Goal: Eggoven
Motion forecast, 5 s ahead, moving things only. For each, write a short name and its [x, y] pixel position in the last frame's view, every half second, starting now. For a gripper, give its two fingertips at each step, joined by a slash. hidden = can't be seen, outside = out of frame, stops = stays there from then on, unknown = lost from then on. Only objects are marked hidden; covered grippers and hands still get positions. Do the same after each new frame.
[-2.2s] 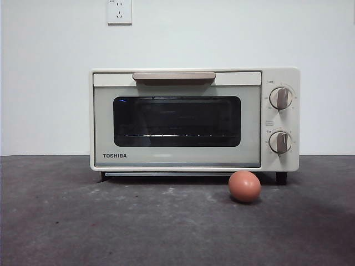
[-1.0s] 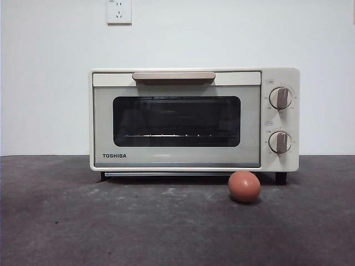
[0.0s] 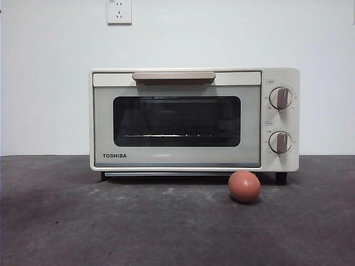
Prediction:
brown egg: [245, 186] [245, 186] [245, 186] [245, 186] [245, 186] [245, 187] [252, 121] [283, 31] [302, 0] stops
oven door with glass window: [177, 119] [177, 119] [177, 119] [177, 119] [177, 119] [177, 119] [177, 119] [177, 119] [177, 119] [177, 119] [176, 132]
left gripper: outside [1, 11]/[2, 8] [1, 11]/[2, 8] [1, 11]/[2, 8] [2, 14]/[5, 10] [5, 20]/[9, 14] [65, 29]/[68, 24] [133, 45]/[136, 41] [156, 64]/[159, 60] [170, 74]/[172, 71] [194, 76]/[197, 72]
right gripper: outside [290, 74]/[327, 100] [265, 111]/[302, 129] [232, 161]/[269, 171] [224, 182]/[259, 187] [225, 193]/[258, 193] [231, 127]/[263, 130] [257, 34]/[287, 48] [275, 0]/[304, 16] stops

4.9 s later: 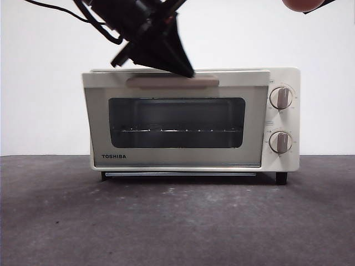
brown egg: [303, 0] [303, 2] [267, 43] [233, 91] [220, 122] [221, 130] [222, 130] [222, 130] [222, 130] [222, 130] [222, 124]
oven door with glass window: [176, 119] [173, 184] [173, 181] [173, 181] [173, 181] [173, 181] [173, 181] [173, 181] [173, 181] [173, 181] [174, 161]
left gripper: [191, 77]/[194, 73] [204, 70]/[207, 66] [149, 4]/[152, 1] [76, 37]/[80, 32] [44, 48]/[49, 42] [40, 47]/[45, 41] [43, 49]/[47, 44] [46, 54]/[50, 49] [49, 156]/[53, 151] [71, 198]/[75, 193] [82, 182]/[86, 177]
right gripper: [277, 0]/[305, 13] [276, 3]/[305, 21] [243, 46]/[274, 59] [214, 93]/[244, 100] [203, 123]/[231, 127] [203, 133]/[232, 136] [207, 115]/[237, 120] [213, 83]/[243, 93] outside outside outside

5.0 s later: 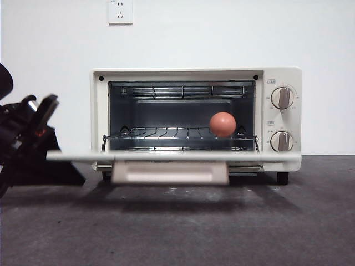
brown egg: [222, 125] [218, 119] [217, 125] stops
oven door with glass window: [174, 163] [177, 118] stops
left gripper: [82, 185]/[85, 180] [97, 123]/[99, 119] [96, 101]/[98, 97] [80, 69]/[83, 65] [42, 45]/[46, 39] [37, 41]/[41, 35] [37, 41]/[41, 35] outside outside outside outside
right gripper: outside outside outside outside [279, 38]/[286, 45] [275, 45]/[279, 51] [276, 41]/[280, 47] stops

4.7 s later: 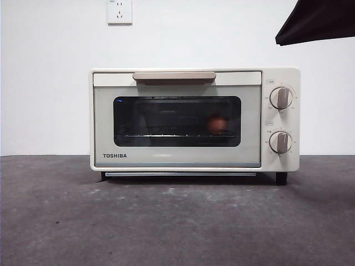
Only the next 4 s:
right gripper: [276, 39]/[280, 45] [276, 39]/[280, 45] [315, 12]/[319, 18] outside outside outside outside outside outside

